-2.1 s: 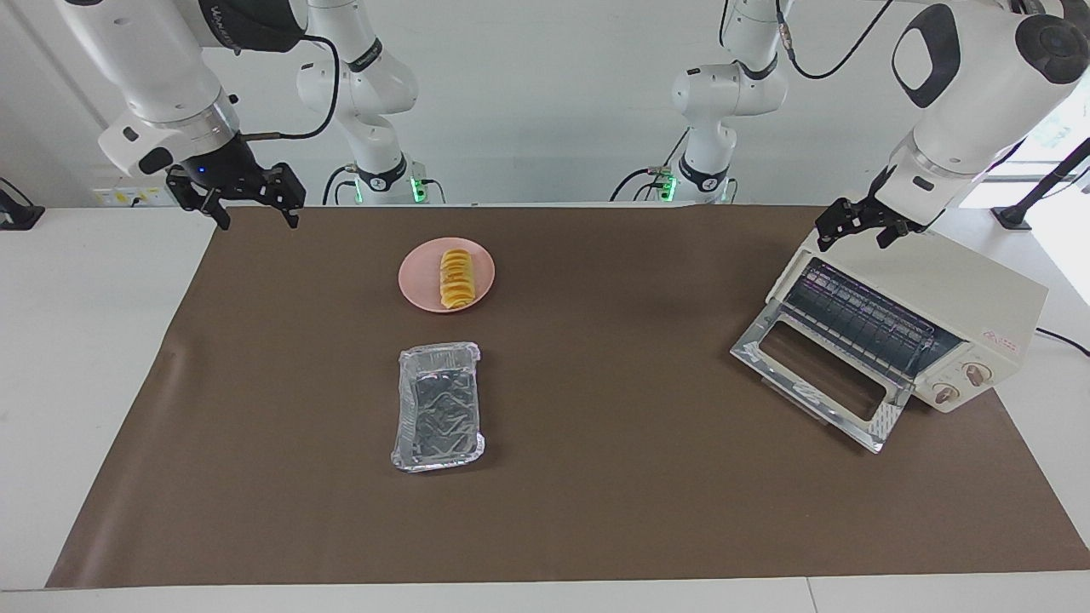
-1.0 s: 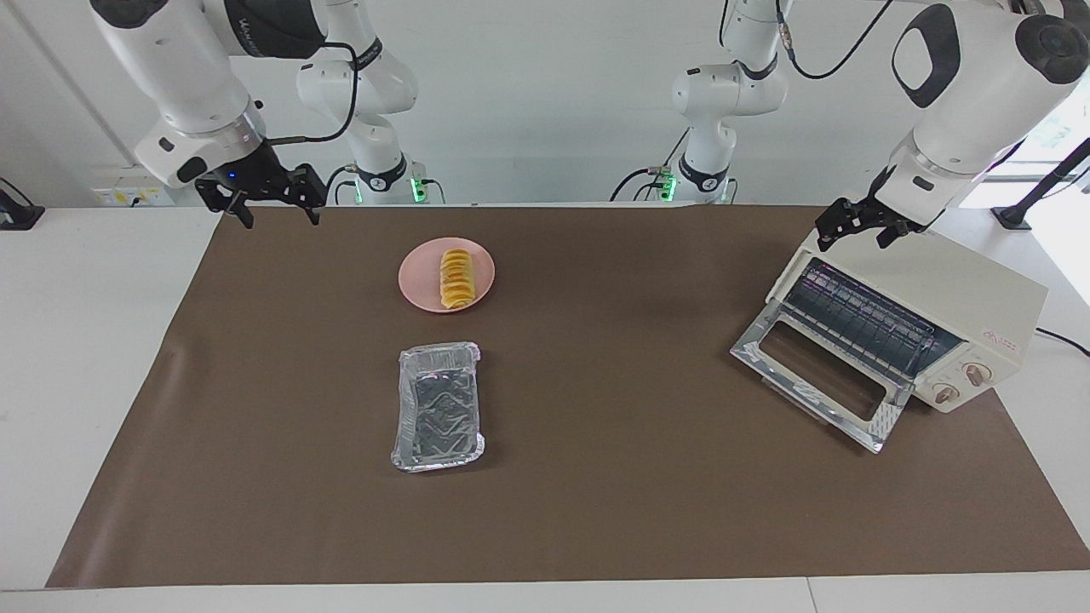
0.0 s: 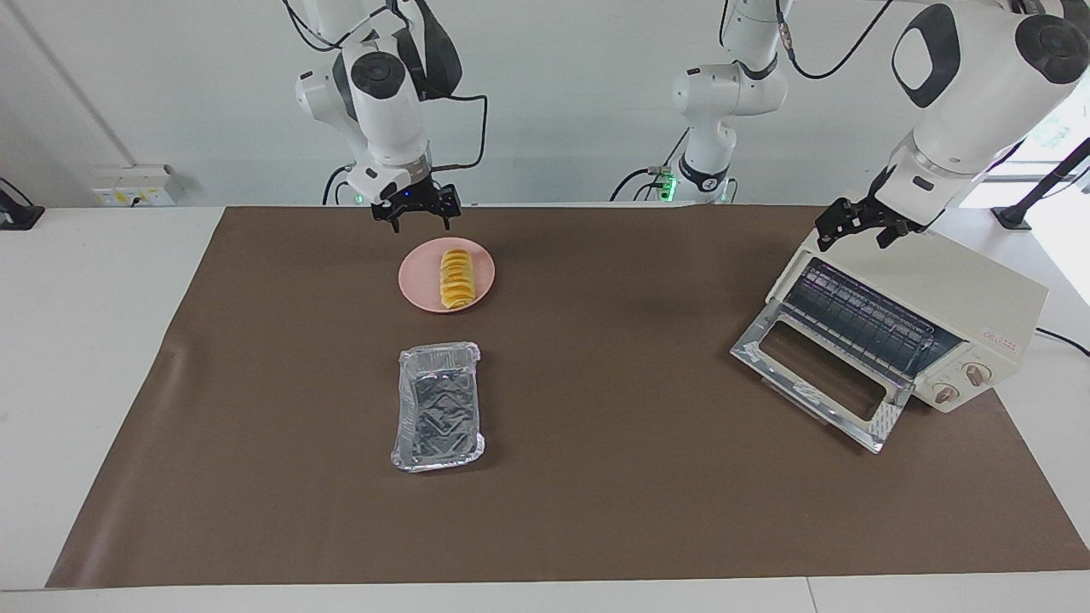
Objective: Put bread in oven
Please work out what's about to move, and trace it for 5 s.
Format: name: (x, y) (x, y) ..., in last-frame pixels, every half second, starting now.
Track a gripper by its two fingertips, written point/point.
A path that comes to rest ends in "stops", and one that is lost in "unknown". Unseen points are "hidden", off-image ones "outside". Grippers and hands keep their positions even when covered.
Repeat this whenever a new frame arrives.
yellow ridged bread: (456, 279) (456, 279) (456, 279) (458, 281) (455, 284) (438, 298) (423, 353) (431, 404) (436, 413) (452, 417) (458, 414)
robot's right gripper: (398, 229)/(444, 227) (425, 265)/(468, 263) (436, 275)/(477, 273) (450, 281)/(466, 280) (459, 276)/(463, 276) (429, 290)/(434, 289) (419, 345)/(424, 344) (426, 397)/(431, 396) (429, 404)/(434, 403) (418, 407)/(451, 400) (394, 398)/(446, 389)

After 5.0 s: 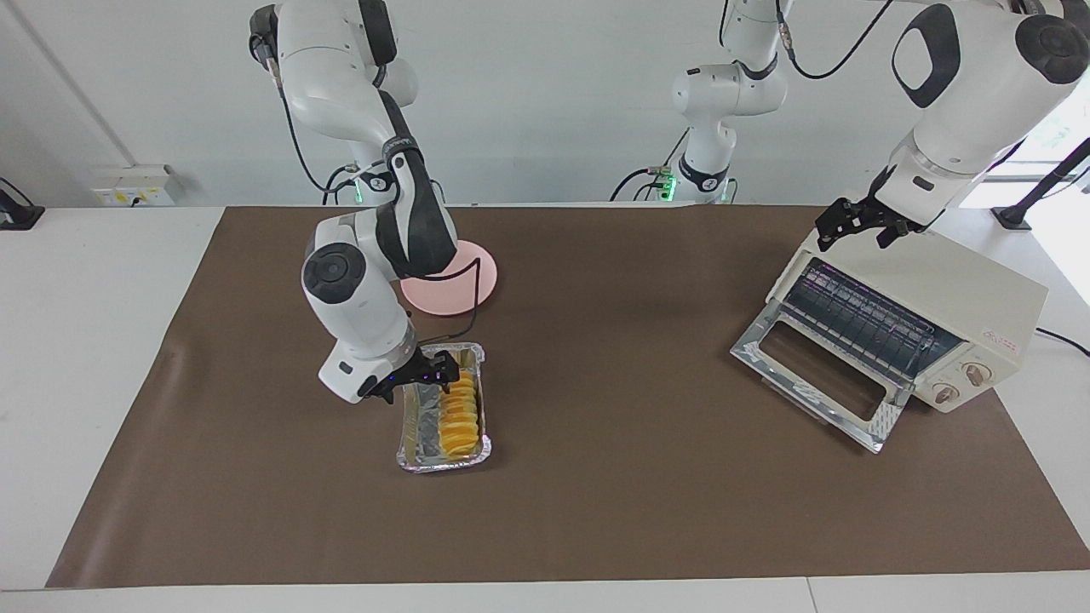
yellow ridged bread: (458, 414) (458, 414) (458, 414) (453, 413) (485, 396) (549, 374) (589, 370) (630, 366) (644, 364) stops
aluminium foil tray: (443, 407) (443, 407) (443, 407) (440, 407) (477, 389) (541, 366) (582, 363) (623, 360) (637, 359) stops
robot's left gripper: (827, 245)/(883, 241) (827, 245)/(883, 241) (827, 245)/(883, 241) (827, 245)/(883, 241) (827, 245)/(883, 241) (827, 245)/(883, 241) (827, 245)/(883, 241) (827, 245)/(883, 241) (827, 246)/(883, 242) (763, 281)/(819, 277) (641, 350)/(692, 347)
robot's right gripper: (392, 398)/(444, 389) (369, 413)/(420, 406) (391, 415)/(416, 411) (405, 411)/(406, 411) (417, 390)/(418, 390) (547, 343)/(548, 343) (605, 350)/(606, 350) (600, 359)/(601, 359) (586, 353)/(616, 353) (487, 330)/(541, 331) (299, 299)/(359, 295)

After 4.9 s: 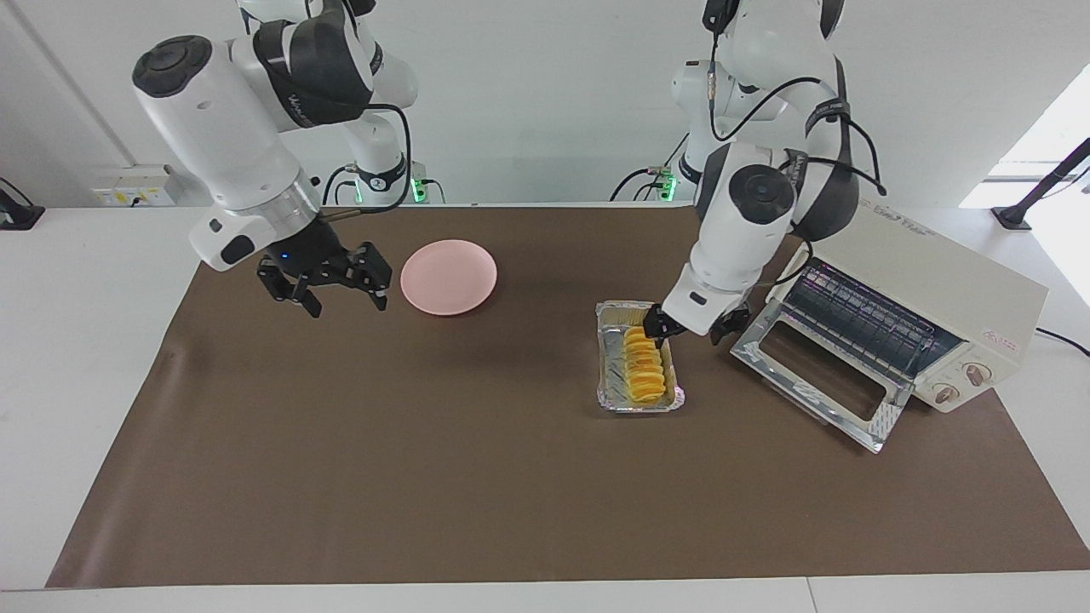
yellow ridged bread: (644, 364) (644, 364) (644, 364) (644, 364) (646, 364) (669, 361) (722, 369) (805, 352) (836, 334) (856, 330) (870, 324)
aluminium foil tray: (637, 359) (637, 359) (637, 359) (637, 359) (641, 359) (665, 356) (717, 362) (802, 350) (834, 332) (853, 328) (867, 324)
robot's left gripper: (659, 345)/(711, 341) (612, 358)/(661, 355) (592, 349)/(638, 346) (589, 353)/(634, 348) (602, 354)/(617, 351) (616, 345)/(617, 345) (679, 364)/(680, 364) (768, 366)/(769, 365) (800, 351)/(801, 351) (824, 349)/(825, 349) (845, 343)/(845, 342)
robot's right gripper: (318, 311)/(379, 304) (242, 260)/(304, 255) (235, 231)/(296, 228) (225, 228)/(287, 225) (226, 229)/(289, 225) (228, 229)/(290, 225) (231, 229)/(293, 225) stops

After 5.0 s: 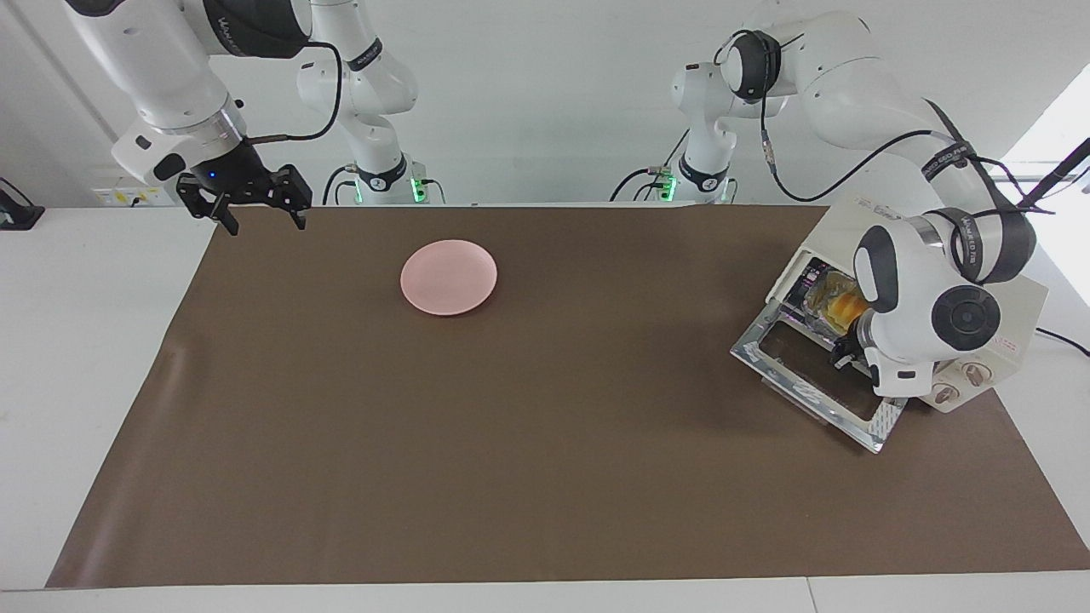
robot's left gripper: (845, 343)/(845, 342) (847, 336)/(847, 335) (851, 332)/(851, 331) (847, 341)/(860, 328) (850, 364)/(885, 328) (870, 353)/(912, 320) (866, 317)/(913, 290) (845, 265)/(897, 253) (843, 246)/(895, 236) (824, 232)/(875, 225) (827, 237)/(879, 230)

